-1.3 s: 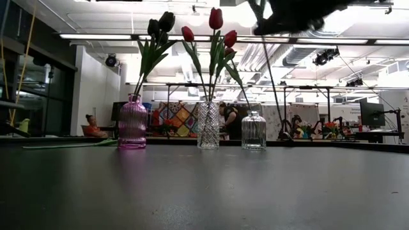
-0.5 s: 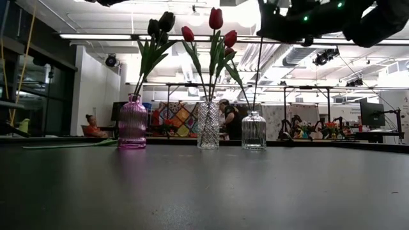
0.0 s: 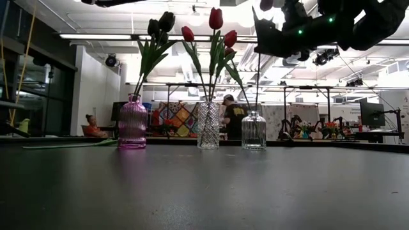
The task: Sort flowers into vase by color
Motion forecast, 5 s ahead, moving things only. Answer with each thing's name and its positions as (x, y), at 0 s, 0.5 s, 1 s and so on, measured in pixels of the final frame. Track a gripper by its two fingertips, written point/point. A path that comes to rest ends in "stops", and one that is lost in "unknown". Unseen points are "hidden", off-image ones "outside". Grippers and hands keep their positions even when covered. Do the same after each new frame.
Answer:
dark red tulip: (261, 59) (264, 63) (266, 67) (269, 72) stops
dark red tulip: (91, 144) (91, 144) (91, 144) (91, 144) (91, 144) (91, 144) (91, 144) (91, 144) (89, 144) (91, 134) (93, 114)
left gripper: outside outside outside (144, 20)/(141, 28) (131, 52)/(128, 59) (99, 115)/(94, 115) (96, 137)/(91, 137) (96, 146)/(93, 143) (90, 146)/(88, 146) (88, 134)/(86, 134) (98, 102)/(95, 102)
right gripper: (254, 49)/(256, 51) (258, 47)/(262, 50) (262, 45)/(268, 49) (266, 43)/(273, 48) (275, 80)/(287, 88) (274, 84)/(287, 93) (266, 102)/(282, 109) (263, 101)/(279, 109) stops

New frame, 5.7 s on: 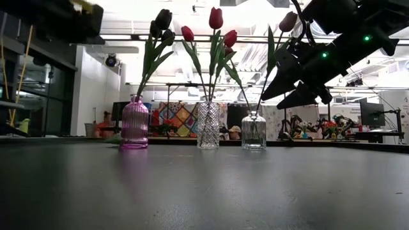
dark red tulip: (92, 138) (91, 143) (91, 143) (91, 143) (92, 143) (93, 143) (93, 141) (98, 126) (95, 142) stops
left gripper: (105, 42)/(100, 42) (115, 49)/(111, 50) (66, 132)/(69, 128) (54, 146)/(57, 143) (63, 148)/(65, 146) (65, 149)/(66, 148) (63, 144)/(64, 142) (77, 121)/(79, 119) (82, 109)/(84, 106) (82, 118)/(85, 116) (102, 129)/(104, 126)

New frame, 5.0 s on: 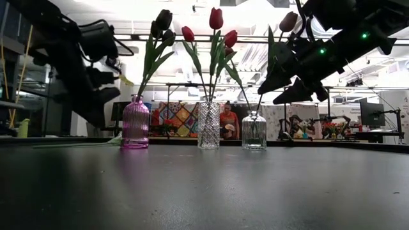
dark red tulip: (95, 144) (95, 144) (94, 143) (97, 124) (109, 77) (113, 41) (115, 8) (148, 19) (177, 19) stops
left gripper: (102, 129)/(104, 126) (97, 141)/(104, 139) (102, 146)/(104, 144) (104, 126)/(106, 125) (112, 76)/(114, 73) outside outside outside outside outside outside
right gripper: (258, 93)/(273, 103) (258, 93)/(273, 103) (258, 93)/(273, 103) (258, 93)/(273, 103) (258, 93)/(273, 103) (254, 85)/(268, 97) (250, 74)/(262, 89) (249, 20)/(286, 46) (242, 0)/(270, 27) (239, 0)/(252, 8) (246, 0)/(257, 1)

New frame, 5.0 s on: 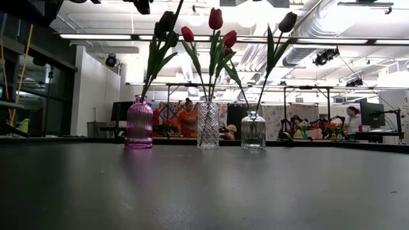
dark red tulip: (269, 72) (269, 72) (269, 72) (269, 72) (269, 72) (269, 73) (270, 75) (271, 77) stops
dark red tulip: (176, 19) (178, 19) (181, 18) hidden (260, 29) (251, 42) (242, 55) (245, 58) (248, 69) (243, 80) (242, 85)
right gripper: (246, 0)/(257, 1) (241, 0)/(253, 5) (240, 0)/(252, 6) outside outside outside (237, 38)/(241, 40) (240, 43)/(244, 45) (245, 56)/(250, 58) (240, 60)/(252, 62) (239, 43)/(254, 49)

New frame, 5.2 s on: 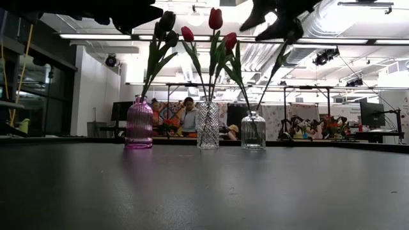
left gripper: (163, 10)/(161, 15) (159, 8)/(161, 17) (157, 26)/(159, 34) (147, 58)/(146, 60) (132, 63)/(131, 65) (128, 66)/(127, 69) (124, 69)/(123, 72) (120, 67)/(119, 70) (117, 57)/(116, 61) (113, 48)/(113, 51) (108, 36)/(108, 39)
right gripper: (240, 30)/(255, 40) (256, 44)/(264, 49) (270, 64)/(273, 66) (279, 78)/(281, 82) (286, 71)/(288, 75) (296, 59)/(298, 63) (306, 48)/(307, 51) (313, 42)/(315, 45) (317, 45)/(318, 49) (321, 48)/(321, 52) (322, 49)/(323, 53)

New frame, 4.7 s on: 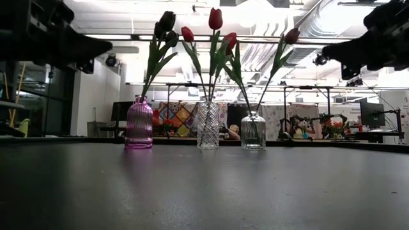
left gripper: (112, 44)/(111, 47) (106, 31)/(105, 34) (100, 18)/(99, 20) (94, 4)/(93, 7) (98, 35)/(98, 38) (98, 45)/(97, 48) stops

